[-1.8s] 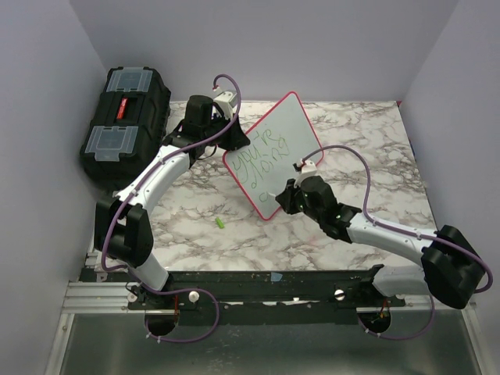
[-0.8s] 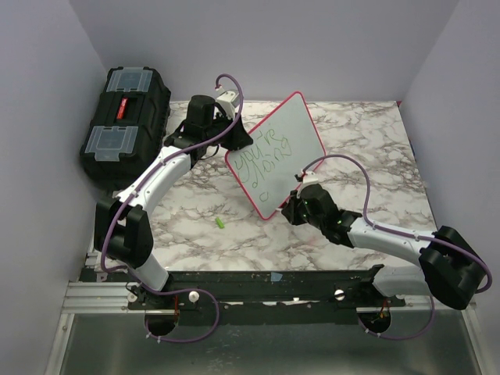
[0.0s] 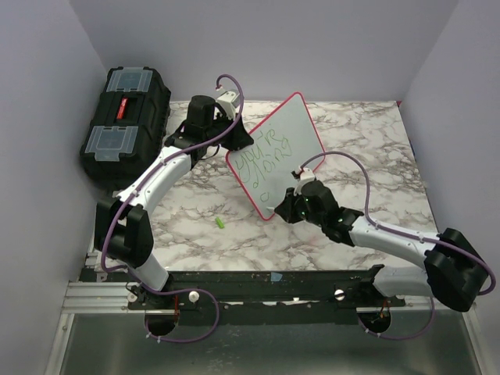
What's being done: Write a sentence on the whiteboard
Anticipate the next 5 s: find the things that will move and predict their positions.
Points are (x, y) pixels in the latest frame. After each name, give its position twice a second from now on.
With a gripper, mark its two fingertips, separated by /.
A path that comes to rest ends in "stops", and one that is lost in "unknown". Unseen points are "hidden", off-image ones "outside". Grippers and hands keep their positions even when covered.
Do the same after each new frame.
white marker pen: (280, 210) (288, 204) (291, 200) (290, 201) (288, 201) (286, 201) (283, 196) (284, 196) (286, 199) (285, 198) (283, 194)
robot's right gripper: (277, 208)/(278, 207) (288, 194)/(290, 194) (286, 197)/(288, 197) (285, 198)/(287, 198) (284, 198)/(285, 198) (281, 198)/(283, 198) (279, 192)/(281, 191) (278, 192)/(279, 192) (281, 199)/(283, 198) (281, 197)/(282, 197) (278, 192)/(280, 192)

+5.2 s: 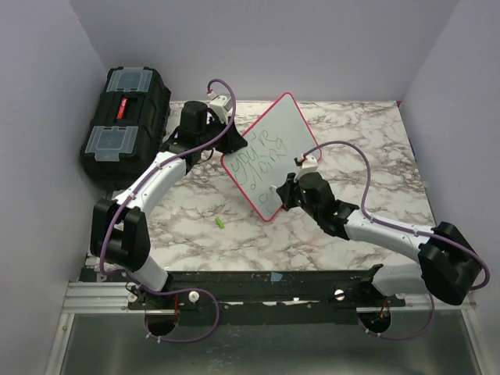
white marker pen: (283, 191) (288, 183) (292, 188) (291, 188) (289, 188) (288, 190) (291, 184) (292, 182) (291, 183) (287, 183) (287, 186)
robot's right gripper: (277, 189)/(279, 189) (284, 180)/(286, 180) (288, 186)/(290, 185) (284, 187)/(286, 187) (285, 186)/(287, 186) (285, 188)/(286, 188) (287, 183)/(288, 183) (287, 180)/(288, 181) (285, 181)/(286, 181) (282, 183)/(283, 182) (282, 186)/(283, 186)

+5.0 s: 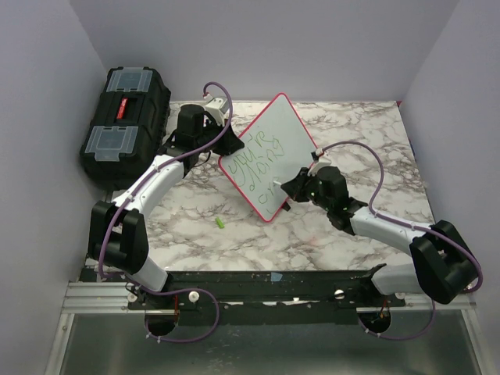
white marker pen: (287, 186) (288, 191) (297, 191) (298, 185) (299, 180) (298, 178) (296, 177) (295, 180) (298, 184) (299, 181) (297, 176)
robot's right gripper: (282, 186)/(283, 186) (284, 190)/(286, 190) (291, 189)/(293, 189) (294, 182)/(296, 182) (298, 176)/(299, 177) (293, 177)/(295, 177) (290, 175)/(291, 176) (290, 180)/(292, 180) (294, 184)/(295, 184) (294, 180)/(295, 180) (292, 175)/(293, 175)

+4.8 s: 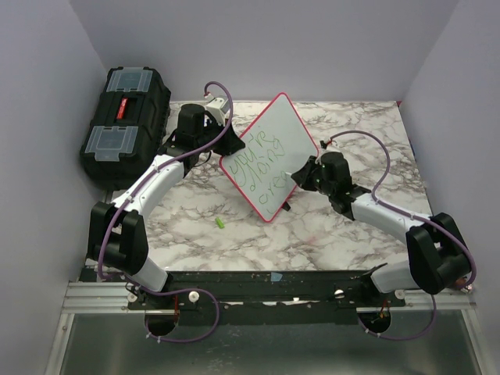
robot's right gripper: (292, 176)/(294, 176) (292, 175)/(293, 175) (293, 178)/(294, 178) (296, 181)/(298, 181) (300, 174)/(301, 174) (303, 169)/(304, 170) (300, 172)/(302, 173) stops

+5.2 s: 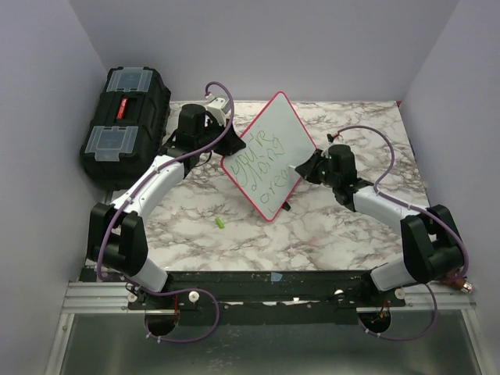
red-framed whiteboard: (272, 156) (272, 156) (272, 156) (272, 156) (272, 156) (272, 157) (271, 159) (275, 161) (283, 166) (290, 181) (289, 181)
white marker pen: (302, 170) (297, 162) (296, 162) (300, 165) (305, 170) (309, 168) (313, 162) (317, 161) stops
robot's left gripper: (243, 144)/(245, 145) (243, 144)/(245, 145) (243, 144)/(245, 145) (242, 144)/(245, 145) (242, 145)/(245, 145) (243, 144)/(245, 145) (242, 146)/(244, 147) (243, 146)/(245, 146) (250, 157)/(252, 157) (254, 166)/(256, 166) (253, 172)/(258, 173)
robot's right gripper: (296, 169)/(298, 169) (292, 161)/(293, 161) (291, 162)/(293, 162) (295, 165)/(297, 165) (299, 170)/(300, 171) (303, 170)/(305, 170) (311, 156)/(313, 156) (313, 161)/(314, 162) stops

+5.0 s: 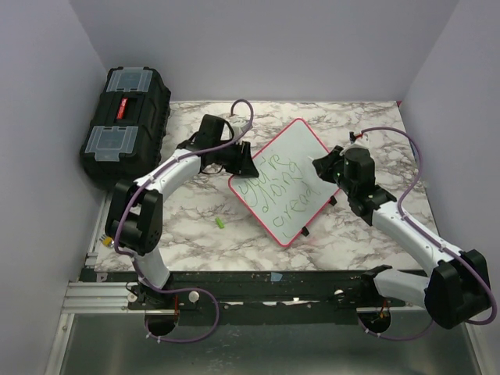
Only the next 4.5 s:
white marker pen: (320, 163) (320, 163) (320, 162) (320, 161) (321, 160) (322, 159) (321, 160) (320, 160) (315, 161) (308, 162)
green marker cap: (220, 223) (220, 223) (220, 223) (220, 223) (220, 223) (220, 223) hidden hidden hidden (245, 244)
robot's left gripper: (253, 172)/(258, 174) (239, 167)/(255, 170) (202, 159)/(226, 161) (186, 181)/(207, 176) (198, 213)/(212, 208) (207, 221)/(218, 216) (214, 222)/(223, 218) (219, 220)/(222, 219) (221, 221)/(222, 221) (224, 216)/(225, 216)
robot's right gripper: (316, 161)/(317, 162) (316, 161)/(317, 161) (317, 160)/(318, 161) (317, 160)/(319, 161) (318, 157)/(319, 158) (319, 157)/(320, 158) (318, 158)/(319, 158) (317, 159)/(318, 159) (314, 160)/(316, 161) (305, 160)/(306, 160)

